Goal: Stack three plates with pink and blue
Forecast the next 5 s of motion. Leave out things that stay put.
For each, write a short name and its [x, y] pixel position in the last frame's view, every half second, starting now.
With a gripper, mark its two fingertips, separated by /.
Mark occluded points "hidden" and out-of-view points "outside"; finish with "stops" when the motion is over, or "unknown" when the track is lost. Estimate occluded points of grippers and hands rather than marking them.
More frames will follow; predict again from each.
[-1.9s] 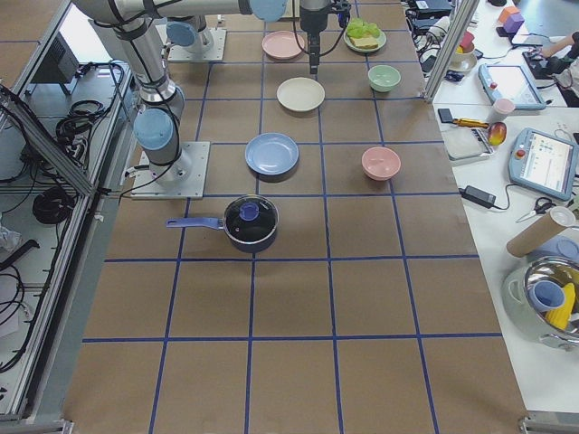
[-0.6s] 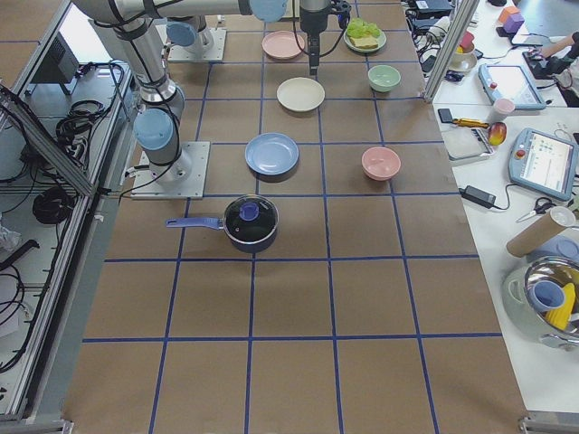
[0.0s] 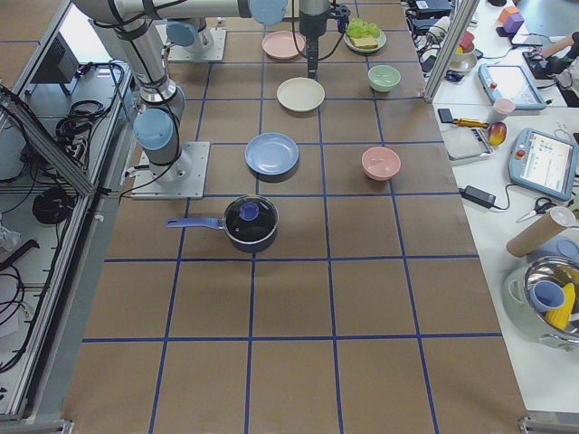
robot's left gripper: outside [308, 3]/[309, 15] [293, 25]/[293, 38] [282, 39]/[281, 49] [277, 46]/[276, 54] [276, 48]/[275, 56] [276, 50]/[275, 57] [278, 52]/[277, 59] [278, 54]/[277, 59] [280, 57]/[280, 58] [282, 55]/[281, 56]
robot's right gripper: [311, 59]/[312, 77] [309, 66]/[309, 85] [305, 77]/[305, 96] [296, 106]/[295, 125] [283, 135]/[282, 155] [275, 151]/[273, 172] [276, 159]/[276, 180] [271, 168]/[270, 186] [269, 173]/[268, 182] [271, 174]/[271, 175] [277, 171]/[277, 172]

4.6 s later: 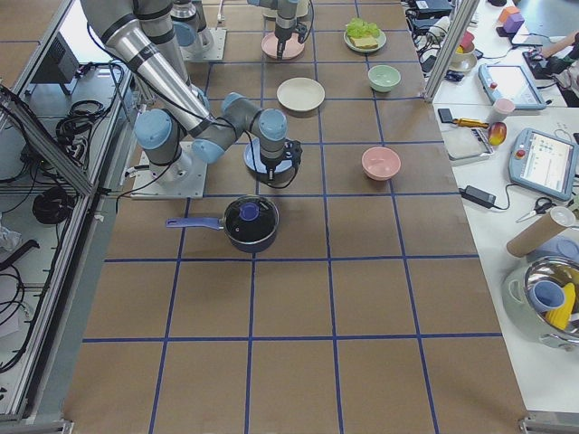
blue plate: [271, 154] [278, 151] [285, 148] stops
pink plate: [283, 45] [290, 42] [296, 39] [299, 44] [300, 52] [300, 63] [300, 78] [299, 81] [298, 83] [298, 86] [299, 89]
robot's left gripper: [280, 57]/[280, 58] [282, 54]/[282, 55] [290, 50]/[290, 51] [296, 51]/[296, 52] [299, 61]/[298, 62] [300, 81]/[300, 82] [300, 94]/[300, 95] [297, 99]/[297, 100] [296, 102]/[296, 103] stops
robot's right gripper: [272, 173]/[272, 175] [278, 171]/[278, 172] [288, 167]/[288, 168] stops

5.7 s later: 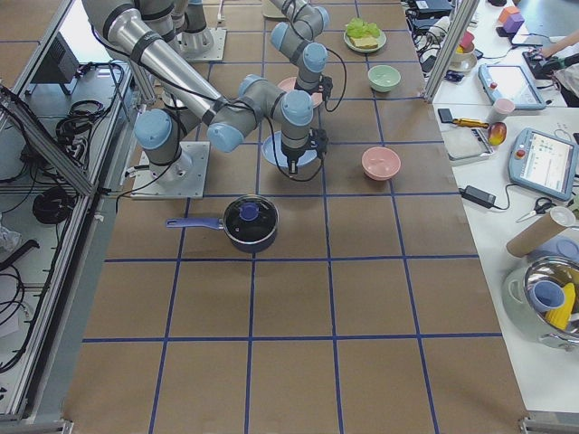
blue plate: [289, 148] [291, 147] [295, 137] [299, 126] [301, 114] [304, 101] [306, 89] [304, 89] stops
robot's left gripper: [299, 101]/[299, 107] [302, 89]/[301, 107] [310, 66]/[310, 86] [321, 29]/[319, 47] [323, 2]/[319, 18] outside/[313, 1] outside outside outside stops
robot's right gripper: [292, 168]/[292, 169] [293, 167]/[293, 168] [297, 159]/[297, 160] [300, 145]/[300, 146] [305, 121]/[305, 122] [306, 105]/[306, 106] [302, 101]/[301, 102] [298, 99]/[298, 100] [308, 94]/[305, 106] [323, 83]/[323, 101] [317, 63]/[318, 82]

